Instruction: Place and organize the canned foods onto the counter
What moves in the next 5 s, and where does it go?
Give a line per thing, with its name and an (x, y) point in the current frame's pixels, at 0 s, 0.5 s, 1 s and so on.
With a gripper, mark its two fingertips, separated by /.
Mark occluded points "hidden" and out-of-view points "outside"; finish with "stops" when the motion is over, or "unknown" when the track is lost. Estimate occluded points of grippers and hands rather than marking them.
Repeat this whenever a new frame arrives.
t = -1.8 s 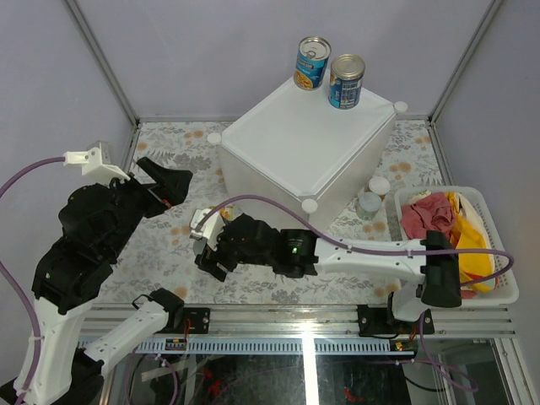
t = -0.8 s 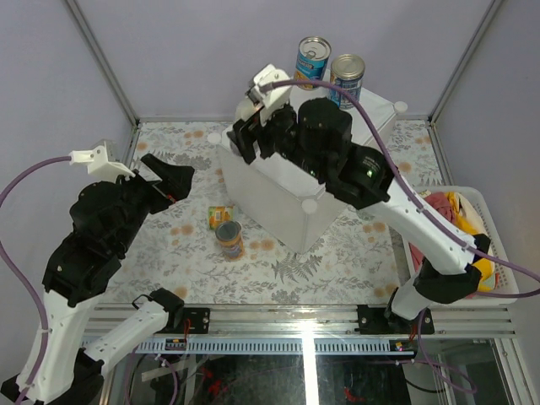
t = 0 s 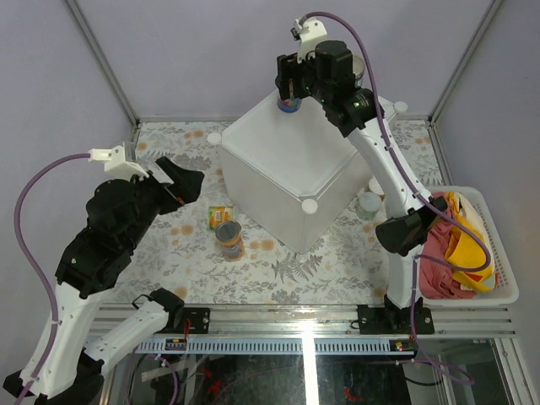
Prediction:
robot's left gripper: (174, 182)/(202, 172) (177, 185)/(205, 174) (178, 185)/(207, 175) (179, 185)/(208, 174) (180, 184)/(209, 174) (180, 183)/(209, 173) (183, 185)/(211, 175) (201, 204)/(228, 196) (209, 227)/(236, 218) (216, 233)/(243, 226) (220, 236)/(248, 233)
robot's right gripper: (275, 80)/(299, 71) (274, 79)/(296, 72) (276, 78)/(299, 70) (277, 78)/(300, 71) (275, 68)/(302, 61) (275, 65)/(302, 57) (283, 50)/(313, 42) (282, 66)/(313, 55) (276, 101)/(306, 86) (274, 120)/(303, 104) (279, 121)/(308, 105)

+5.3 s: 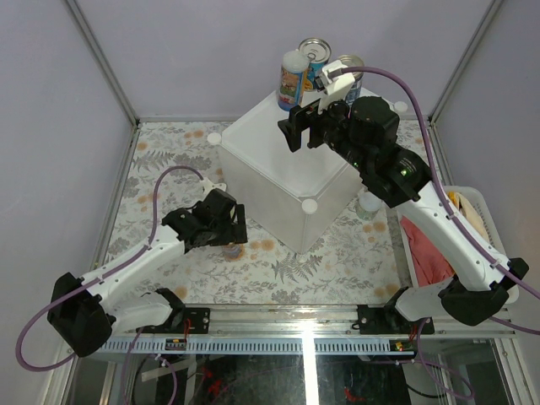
tall orange can with white spoon: (229, 240) (229, 240) (232, 239) (240, 229) (250, 219) (262, 208) (271, 198) (278, 183) (281, 155) (284, 134) (288, 120)
robot's left gripper: (217, 240)/(245, 238) (224, 237)/(242, 236) (223, 237)/(243, 236) (232, 225)/(251, 223) (237, 215)/(256, 213) (249, 200)/(266, 200) (259, 191)/(272, 191) (265, 174)/(278, 170) (264, 149)/(277, 141) (265, 129)/(275, 118) (271, 119)/(281, 106)
robot's right gripper: (279, 121)/(308, 105) (278, 123)/(307, 107) (278, 123)/(306, 107) (276, 125)/(305, 108) (278, 128)/(307, 111) (281, 126)/(309, 111) (290, 119)/(314, 107) (300, 118)/(320, 110) (314, 112)/(328, 115) (330, 106)/(331, 118) (337, 105)/(330, 118)

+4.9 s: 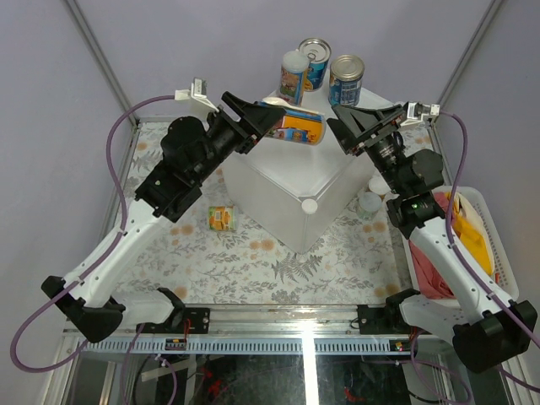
tall orange can with white spoon: (289, 121) (288, 111) (293, 107) (298, 105) (297, 103) (295, 100) (289, 103) (286, 109) (286, 109) (289, 109) (293, 107)
robot's left gripper: (271, 119)/(280, 107) (269, 110)/(277, 97) (275, 107)/(281, 92) (279, 105)/(284, 90) (280, 102)/(284, 87) (279, 101)/(282, 86) (275, 106)/(277, 91) (274, 115)/(274, 101) (276, 118)/(276, 103) (280, 134)/(282, 118) (279, 137)/(282, 121)
robot's right gripper: (336, 105)/(330, 118) (334, 111)/(329, 125) (329, 110)/(325, 124) (315, 108)/(310, 121) (304, 100)/(302, 113) (302, 95)/(302, 105) (295, 95)/(296, 105) (291, 101)/(294, 109) (289, 99)/(295, 104) (293, 95)/(301, 99) (295, 93)/(304, 96)

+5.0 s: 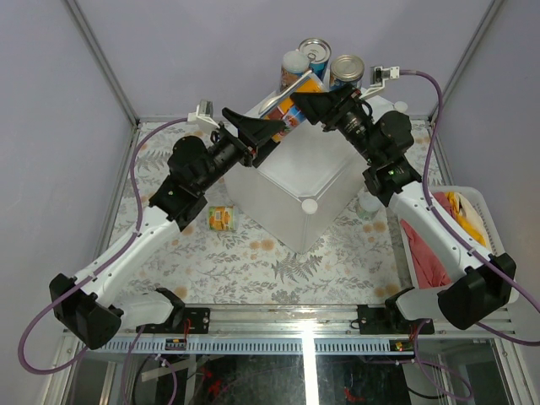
tall orange can with white spoon: (293, 107) (299, 110) (305, 101) (315, 100) (324, 98) (327, 98) (329, 99) stops
robot's left gripper: (279, 137)/(282, 121) (276, 137)/(278, 122) (272, 137)/(274, 122) (258, 145)/(263, 132) (249, 152)/(258, 140) (244, 154)/(254, 143) (238, 155)/(249, 144) (236, 154)/(247, 142) (236, 153)/(247, 141) (233, 152)/(244, 140) (230, 151)/(241, 138)
robot's right gripper: (295, 93)/(305, 96) (296, 96)/(308, 98) (299, 88)/(315, 86) (305, 90)/(328, 83) (312, 91)/(336, 80) (313, 94)/(337, 82) (318, 93)/(343, 83) (319, 92)/(343, 83) (319, 91)/(345, 82) (320, 82)/(350, 72) (323, 78)/(354, 69)

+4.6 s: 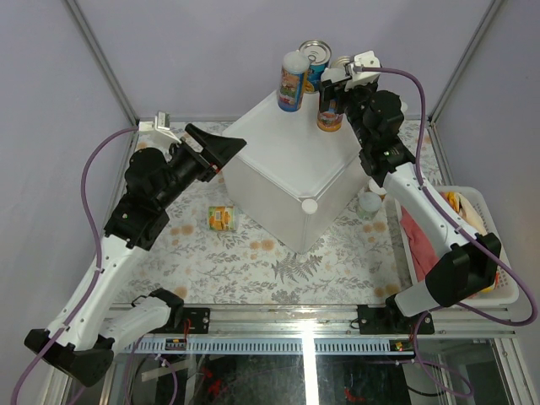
robot's left gripper: (233, 152)/(244, 140) (228, 151)/(238, 139) (218, 154)/(229, 143) (216, 158)/(226, 146) (212, 162)/(224, 150) stops
robot's right gripper: (320, 82)/(350, 72) (326, 76)/(358, 66) (362, 80)/(399, 76) (364, 148)/(395, 152) (361, 178)/(388, 190) (359, 190)/(383, 206) (364, 197)/(385, 215) (367, 193)/(387, 211) (364, 193)/(383, 210) (362, 196)/(380, 211) (366, 201)/(384, 213)

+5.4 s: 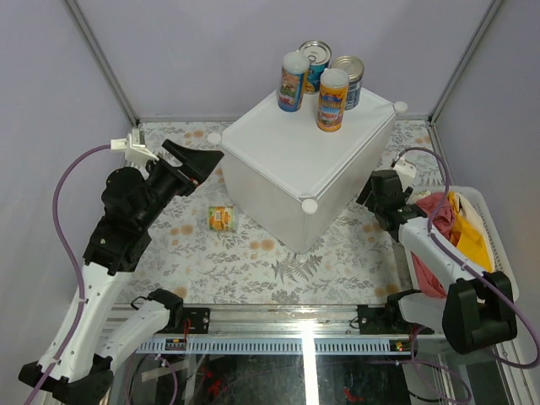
small pale green can: hidden (376, 186) (384, 163) (375, 138) (339, 120) (296, 119) (282, 120) stops
robot's right gripper: (366, 195)/(386, 204) (369, 182)/(392, 190) (380, 154)/(405, 161) (374, 126)/(400, 131) (331, 110)/(356, 109) (282, 113)/(306, 108) (268, 117)/(292, 111) (267, 115)/(291, 109) stops

